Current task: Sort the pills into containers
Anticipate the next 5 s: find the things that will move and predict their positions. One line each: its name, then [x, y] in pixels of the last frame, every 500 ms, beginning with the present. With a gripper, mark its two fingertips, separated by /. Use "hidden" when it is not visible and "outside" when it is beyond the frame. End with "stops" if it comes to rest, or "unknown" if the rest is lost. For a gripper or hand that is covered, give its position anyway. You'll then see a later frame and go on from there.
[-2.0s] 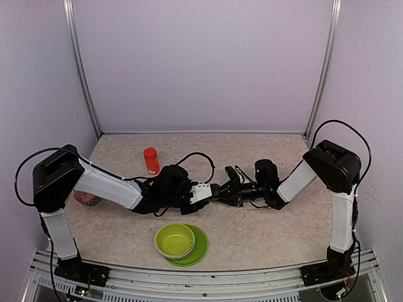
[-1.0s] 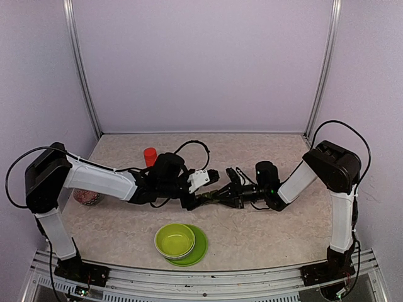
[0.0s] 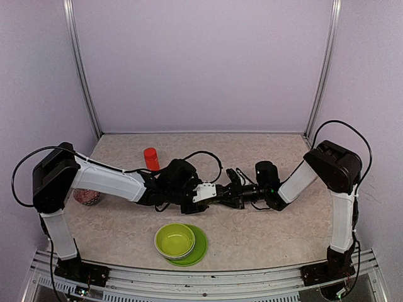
robot's left gripper: [205, 191]/[207, 207] [205, 193]/[207, 207] [206, 194]/[207, 207] [206, 194]/[208, 205] [207, 194]/[209, 204] [210, 191]/[214, 207] [206, 189]/[209, 205] [208, 182]/[211, 197] [208, 184]/[211, 200] [208, 184]/[211, 200] [207, 188]/[209, 201]

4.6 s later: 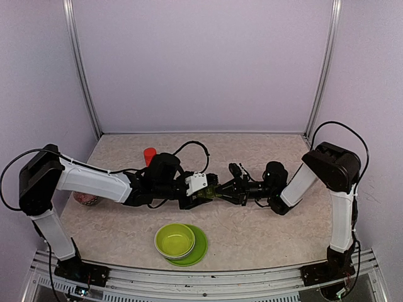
robot's left gripper: [208, 184]/[211, 200] [207, 188]/[209, 200] [207, 187]/[210, 199] [208, 188]/[212, 199] [209, 182]/[215, 197] [215, 181]/[220, 196] [213, 188]/[217, 205] [211, 188]/[215, 205] [212, 190]/[215, 204] [213, 191]/[215, 202] [212, 190]/[216, 208]

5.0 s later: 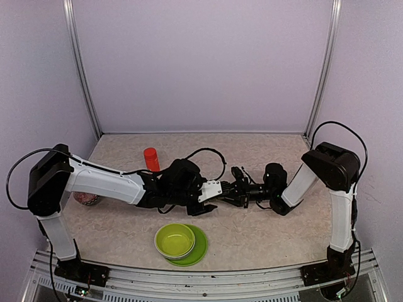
robot's left gripper: [212, 190]/[215, 207] [210, 188]/[214, 205] [210, 190]/[213, 204] [212, 191]/[214, 201] [212, 189]/[215, 204] [211, 189]/[214, 200] [210, 188]/[214, 199] [208, 180]/[214, 195] [209, 179]/[216, 204] [208, 186]/[212, 205] [211, 190]/[214, 205]

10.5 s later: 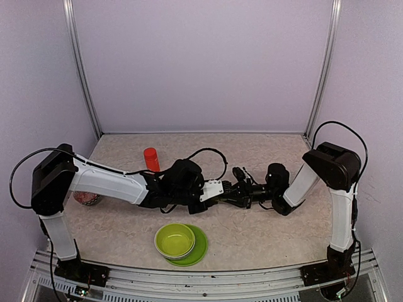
robot's left gripper: [214, 193]/[216, 203] [212, 190]/[215, 204] [209, 186]/[215, 205] [209, 185]/[216, 204] [209, 183]/[216, 202] [208, 174]/[217, 194] [206, 170]/[216, 189] [211, 180]/[218, 203] [208, 181]/[216, 203] [203, 169]/[214, 191] [199, 168]/[211, 189]

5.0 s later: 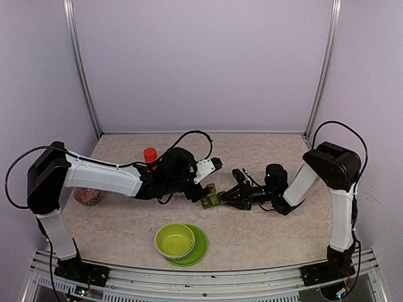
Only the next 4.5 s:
green pill organizer: [213, 199] [213, 199] [213, 199] [212, 198] [210, 191] [205, 179] [206, 183] [206, 184] [208, 185] [210, 186]
robot's left gripper: [200, 168]/[211, 188] [198, 166]/[210, 186] [202, 171]/[211, 190] [200, 169]/[210, 188] [178, 149]/[198, 166] [161, 150]/[185, 162] [153, 148]/[178, 157] [151, 149]/[177, 156] stops
robot's right gripper: [221, 198]/[221, 201] [221, 197]/[221, 200] [221, 198]/[222, 200] [222, 198]/[222, 201] [218, 190]/[218, 193] [212, 177]/[213, 180] [212, 182]/[214, 185] [210, 182]/[214, 187] [210, 183]/[216, 190] [209, 177]/[220, 189]

